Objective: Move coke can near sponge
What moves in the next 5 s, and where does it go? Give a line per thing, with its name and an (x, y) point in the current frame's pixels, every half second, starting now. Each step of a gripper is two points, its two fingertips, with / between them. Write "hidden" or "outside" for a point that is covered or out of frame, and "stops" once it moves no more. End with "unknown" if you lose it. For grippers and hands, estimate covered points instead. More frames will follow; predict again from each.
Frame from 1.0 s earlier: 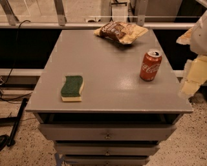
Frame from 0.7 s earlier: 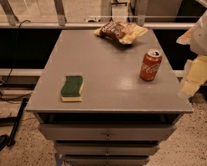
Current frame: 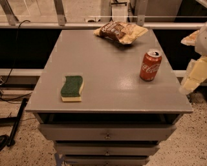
red coke can: (151, 65) (151, 65) (151, 65) (151, 65) (151, 65) (150, 65) (148, 64) (145, 61) (143, 59) (125, 61) (113, 65)
white robot gripper with yellow fingers: (182, 92)/(182, 42) (177, 88)/(180, 44) (169, 87)/(175, 47) (159, 85)/(167, 48) (149, 81)/(157, 53) (145, 74)/(151, 56) (142, 71)/(147, 56) (139, 68)/(145, 54) (137, 66)/(143, 51) (119, 69)/(125, 52) (108, 73)/(113, 56)

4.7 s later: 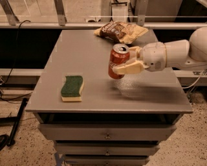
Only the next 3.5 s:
red coke can: (119, 62) (110, 66) (102, 70) (95, 74) (92, 75) (90, 76) stops
white robot gripper with yellow fingers: (114, 70)/(119, 53) (105, 74)/(110, 57) (97, 78)/(101, 61) (92, 83)/(94, 62) (91, 89)/(92, 59) (91, 94)/(91, 56) (103, 87)/(106, 50) (115, 79)/(121, 44)

